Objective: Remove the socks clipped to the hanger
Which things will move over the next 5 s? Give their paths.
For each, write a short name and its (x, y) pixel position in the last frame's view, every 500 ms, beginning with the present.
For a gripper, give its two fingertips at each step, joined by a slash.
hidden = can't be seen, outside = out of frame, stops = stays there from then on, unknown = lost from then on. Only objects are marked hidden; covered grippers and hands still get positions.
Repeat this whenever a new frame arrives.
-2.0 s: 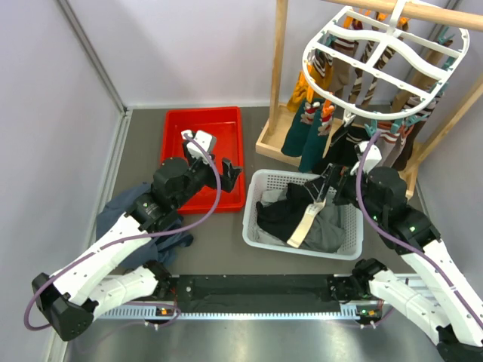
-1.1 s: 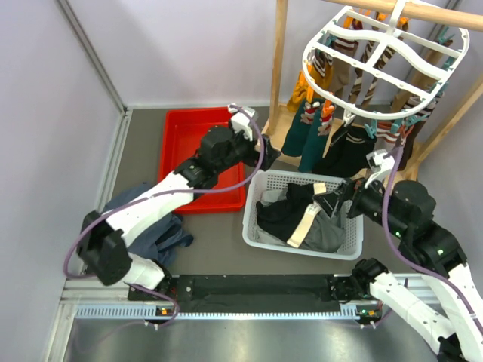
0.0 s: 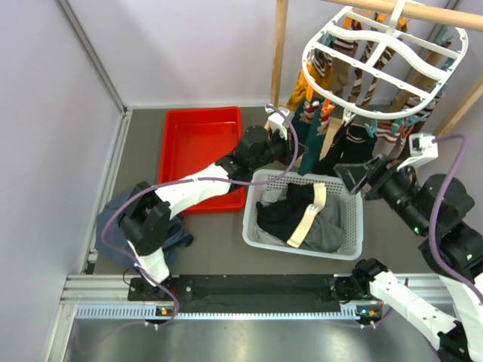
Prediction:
teal sock: (314, 143) (311, 148) (311, 150) (312, 151) (313, 152) (315, 152) (291, 163) (250, 169) (217, 178) stops
teal sock: (302, 128) (301, 129) (302, 130) (304, 131) (304, 132) (310, 133) (311, 145) (313, 148) (318, 149) (317, 140) (319, 141)
orange-yellow sock: (300, 90) (299, 90) (300, 92) (301, 96) (302, 99) (305, 101) (304, 107) (303, 111) (303, 114) (304, 111) (308, 112)
orange-yellow sock: (304, 84) (303, 84) (303, 86) (303, 90) (303, 92) (306, 95) (302, 102) stops
robot's left gripper: (307, 148)/(307, 148) (305, 152)/(305, 152) (308, 159)/(308, 159) (310, 161)/(310, 161) (312, 163)/(312, 163) (311, 162)/(311, 162) (287, 160)/(287, 160) (198, 150)/(198, 150) (202, 158)/(224, 154) (262, 150)/(283, 161) (298, 158)/(316, 172)
robot's right gripper: (336, 162)/(354, 163) (337, 104)/(353, 111) (327, 104)/(347, 110) (330, 105)/(349, 110) (328, 104)/(346, 109) (341, 106)/(341, 106) (345, 109)/(345, 109) (348, 112)/(349, 112) stops

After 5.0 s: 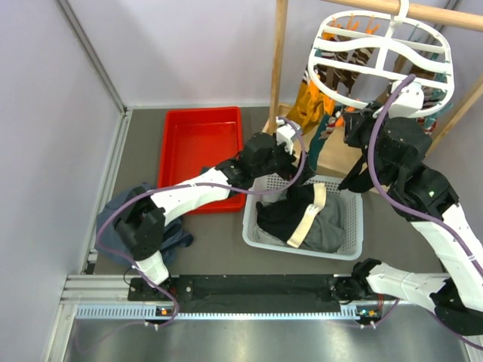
teal sock: (319, 141) (319, 144) (318, 145) (315, 144) (314, 144) (311, 143) (311, 142) (311, 142) (311, 142) (310, 143) (308, 146)
robot's left gripper: (297, 158)/(315, 172) (313, 166)/(313, 166) (316, 171)/(316, 171) (316, 172)/(316, 172) (316, 172)/(316, 172) (316, 172)/(316, 172) (317, 171)/(317, 171) (316, 170)/(316, 170) (318, 171)/(318, 171) (317, 171)/(317, 171) (312, 169)/(312, 169)
robot's right gripper: (348, 113)/(349, 113) (350, 119)/(358, 120) (357, 109)/(376, 113) (327, 108)/(349, 110) (316, 107)/(338, 108) (317, 106)/(330, 106) (327, 101)/(327, 101) (317, 102)/(334, 103) (309, 97)/(328, 97) (308, 99)/(324, 99) (304, 101)/(321, 101)

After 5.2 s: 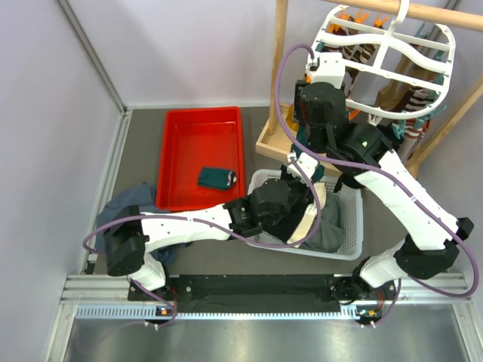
teal sock: (307, 147) (308, 147) (307, 147) (306, 154) (283, 181) (235, 174) (213, 169) (210, 164) stops
orange-yellow sock: (299, 110) (300, 109) (300, 108) (299, 108) (306, 109) (318, 117) (323, 121) (323, 121) (328, 122) (338, 133) (343, 141)
orange-yellow sock: (297, 106) (298, 106) (299, 105) (298, 104) (304, 100) (312, 110) (315, 115) (316, 114) (317, 114) (320, 118) (323, 121)
white round clip hanger: (383, 61) (383, 61) (382, 61) (384, 61) (386, 62) (392, 62) stops
robot's left gripper: (312, 169)/(312, 169) (312, 169)/(312, 169) (311, 169)/(311, 169) (311, 170)/(311, 170) (283, 169)/(283, 169) (226, 150)/(229, 150) (238, 148)/(262, 152) (299, 138)/(321, 153) (321, 138)/(327, 142) (334, 154)/(334, 154) (337, 158)/(337, 158)
robot's right gripper: (303, 101)/(321, 101) (307, 99)/(327, 99) (310, 100)/(327, 101) (317, 99)/(321, 99) (328, 99)/(332, 99) (345, 112)/(350, 111) (352, 113)/(356, 113) (351, 114)/(356, 113) (352, 115)/(358, 114) (363, 120)/(383, 121) (360, 102)/(381, 103)

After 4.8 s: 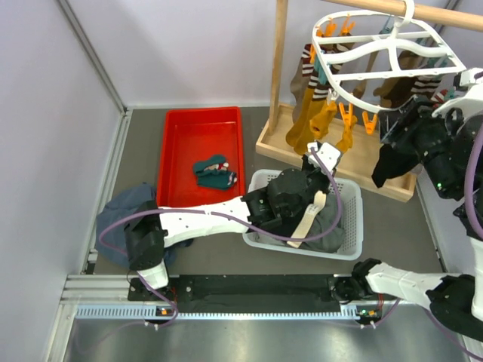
orange-yellow sock: (343, 140) (343, 141) (343, 142) (338, 147) (337, 148) (334, 151) (291, 179) (239, 151) hidden (232, 162) (232, 162)
orange-yellow sock: (322, 121) (324, 121) (328, 123) (332, 124) hidden (330, 123) (338, 126) (357, 131) (355, 131) (344, 127) (343, 127)
robot's left gripper: (337, 158)/(337, 158) (336, 159)/(336, 159) (336, 157)/(336, 157) (337, 158)/(337, 158) (337, 159)/(337, 159) (334, 160)/(334, 160) (283, 155)/(283, 155) (221, 151)/(227, 150) (244, 146)/(265, 149) (308, 146)/(329, 162) (330, 139)/(351, 155)
robot's right gripper: (379, 109)/(400, 112) (335, 103)/(356, 103) (337, 107)/(356, 106) (335, 112)/(354, 111) (341, 108)/(351, 107) (345, 105)/(351, 105) (357, 110)/(362, 111) (370, 115)/(375, 115) (369, 115)/(374, 115) stops

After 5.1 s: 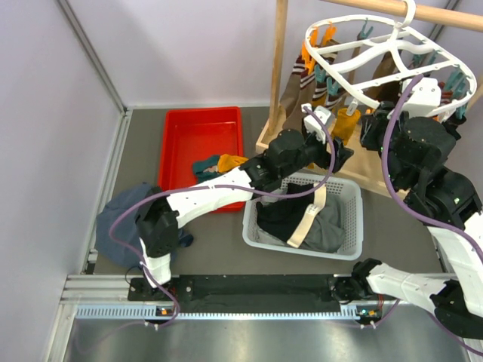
orange-yellow sock: (343, 127) (353, 134) (356, 139) (355, 142) (343, 134) (342, 139) stops
robot's left gripper: (333, 137)/(352, 151) (347, 148)/(347, 148) (351, 156)/(351, 156) (350, 157)/(350, 157) (338, 147)/(338, 147) (337, 152)/(337, 152) (334, 146)/(334, 146) (333, 147)/(333, 147) (333, 151)/(333, 151) (333, 155)/(333, 155) (334, 155)/(334, 155)
robot's right gripper: (365, 115)/(370, 115) (370, 118)/(379, 119) (377, 117)/(396, 118) (342, 117)/(361, 116) (338, 120)/(355, 120) (346, 114)/(364, 119) (338, 105)/(356, 113) (337, 104)/(351, 115) (340, 107)/(348, 119) (343, 103)/(352, 115) (351, 99)/(356, 106)

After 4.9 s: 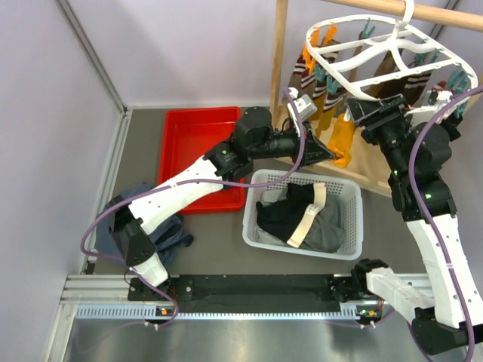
orange-yellow sock: (341, 141) (342, 138) (338, 140) (337, 139) (339, 140) (338, 141) (338, 141) (307, 145) (227, 152) (214, 175) (214, 174)
white round clip hanger: (392, 61) (395, 63) (393, 60) (395, 60) (393, 60) (384, 57) (385, 57) stops
robot's left gripper: (334, 155)/(334, 155) (333, 153)/(333, 153) (330, 154)/(330, 154) (330, 154)/(330, 154) (330, 154)/(330, 154) (330, 154)/(330, 154) (328, 156)/(328, 156) (301, 153)/(301, 153) (209, 162)/(224, 161) (219, 161)/(239, 160) (238, 159)/(238, 159)
robot's right gripper: (349, 99)/(356, 108) (357, 102)/(358, 102) (354, 98)/(361, 106) (358, 102)/(358, 102) (355, 96)/(365, 105) (354, 103)/(358, 106) (358, 101)/(361, 103) (362, 101)/(365, 103) (362, 106)/(365, 108) (364, 108)/(367, 109) (367, 107)/(371, 109)

